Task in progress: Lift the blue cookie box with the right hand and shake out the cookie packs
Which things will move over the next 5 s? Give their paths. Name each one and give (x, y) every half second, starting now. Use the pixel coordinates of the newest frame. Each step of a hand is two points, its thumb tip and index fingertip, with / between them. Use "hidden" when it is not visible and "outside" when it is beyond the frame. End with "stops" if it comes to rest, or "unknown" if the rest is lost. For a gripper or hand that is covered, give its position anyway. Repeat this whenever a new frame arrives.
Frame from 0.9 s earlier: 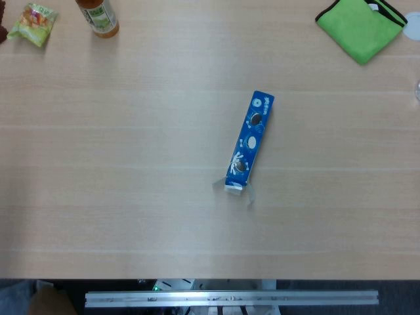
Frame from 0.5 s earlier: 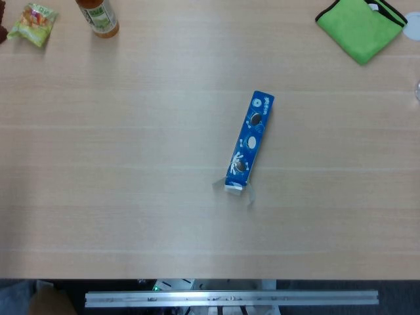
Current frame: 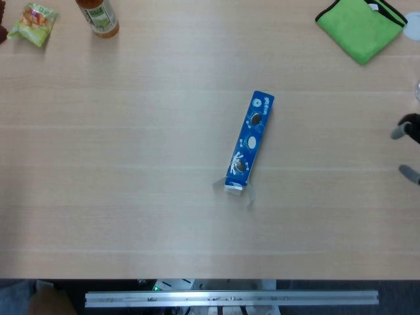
blue cookie box: (249, 140) (249, 140) (249, 140) (249, 140) (254, 141) (261, 132) (281, 119) (307, 108) (314, 104) (321, 99) (324, 83)
right robot hand: (400, 168)/(392, 137) (332, 160)/(300, 119) (280, 149)/(236, 114) (259, 149)/(218, 124) (262, 142)/(236, 127) (272, 131)/(250, 117) (290, 121)/(268, 106) (312, 114)/(289, 99) (317, 112)/(294, 98) (324, 107)/(300, 93) (327, 95)/(303, 80)

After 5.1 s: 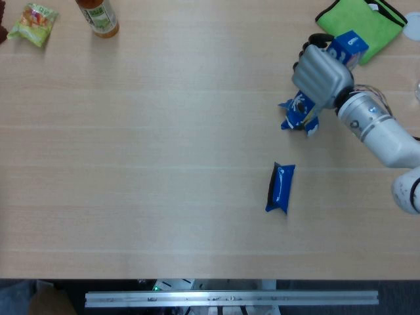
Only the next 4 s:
blue cookie box: (324, 80) (306, 68) (292, 54) (269, 87) (271, 122) (278, 141) stops
blue cookie pack with logo: (299, 113) (276, 108) (262, 98) stops
right robot hand: (327, 92)/(303, 77) (311, 81)/(287, 65) (300, 71)/(275, 53) (279, 102)/(256, 84) (282, 133)/(256, 110) (312, 142)/(268, 88) (364, 131)/(322, 74) outside outside

